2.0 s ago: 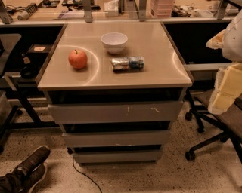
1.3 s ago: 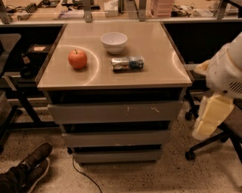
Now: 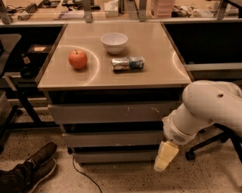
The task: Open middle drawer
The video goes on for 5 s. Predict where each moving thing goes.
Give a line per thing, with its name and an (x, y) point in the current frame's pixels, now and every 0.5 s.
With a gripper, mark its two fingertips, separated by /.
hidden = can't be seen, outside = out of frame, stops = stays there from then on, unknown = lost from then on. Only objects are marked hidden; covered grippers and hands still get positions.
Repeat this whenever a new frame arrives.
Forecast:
robot gripper: (158, 169)/(164, 120) (151, 168)/(158, 125) (148, 168)/(156, 126) (146, 168)/(154, 129) (144, 167)/(153, 131) (143, 164)/(151, 130) (141, 162)/(150, 130) (139, 160)/(147, 129) (138, 159)/(146, 128) (136, 162)/(143, 129) (139, 166)/(145, 132)

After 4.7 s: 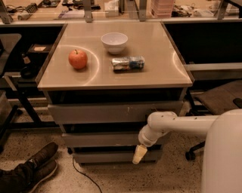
gray drawer: (116, 135) (116, 138) (116, 139) (116, 139) (116, 139) (116, 139) (116, 139) (117, 143) (117, 147) stops
robot gripper: (135, 162)/(142, 130) (141, 168)/(146, 132) (150, 176)/(152, 137) (146, 173)/(149, 134) (138, 167)/(142, 131) (138, 165)/(141, 130) (139, 166)/(141, 132) (147, 174)/(149, 139) (157, 184)/(157, 147) (156, 183)/(156, 146) (154, 181)/(155, 145)

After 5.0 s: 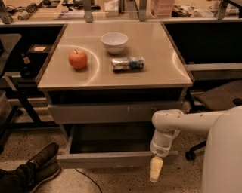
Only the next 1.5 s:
gray drawer: (117, 147) (117, 147) (117, 149) (117, 154)
robot gripper: (154, 181)/(155, 145) (155, 183)/(156, 148) (158, 186)/(158, 152) (164, 191)/(164, 160)

